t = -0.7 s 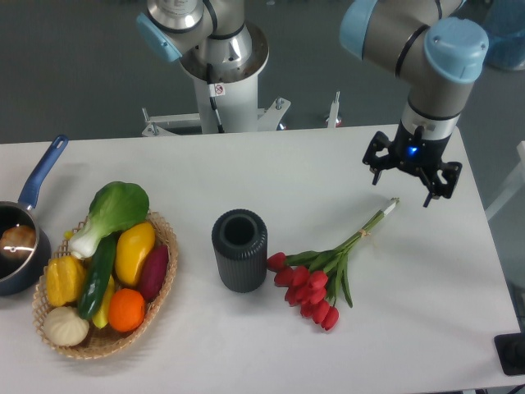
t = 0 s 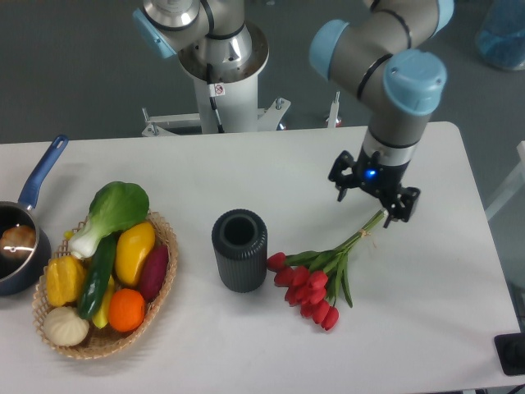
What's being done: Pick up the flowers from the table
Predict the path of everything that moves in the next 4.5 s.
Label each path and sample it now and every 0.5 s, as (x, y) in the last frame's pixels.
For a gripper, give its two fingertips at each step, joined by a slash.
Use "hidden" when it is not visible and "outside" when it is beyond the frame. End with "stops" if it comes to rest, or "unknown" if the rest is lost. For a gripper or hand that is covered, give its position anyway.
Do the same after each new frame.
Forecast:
bunch of red tulips: (328, 268) (328, 268) (328, 268) (328, 268) (328, 268) (329, 268) (335, 266) (349, 265) (374, 264) (387, 259)
gripper: (385, 224)/(343, 200) (346, 226)/(305, 204) (349, 246)/(309, 223) (373, 256)/(334, 234) (367, 259)/(330, 238) (355, 266)/(324, 247) (343, 260)/(338, 257) (358, 251)/(355, 249) (393, 256)/(389, 254) (401, 241)/(398, 239)

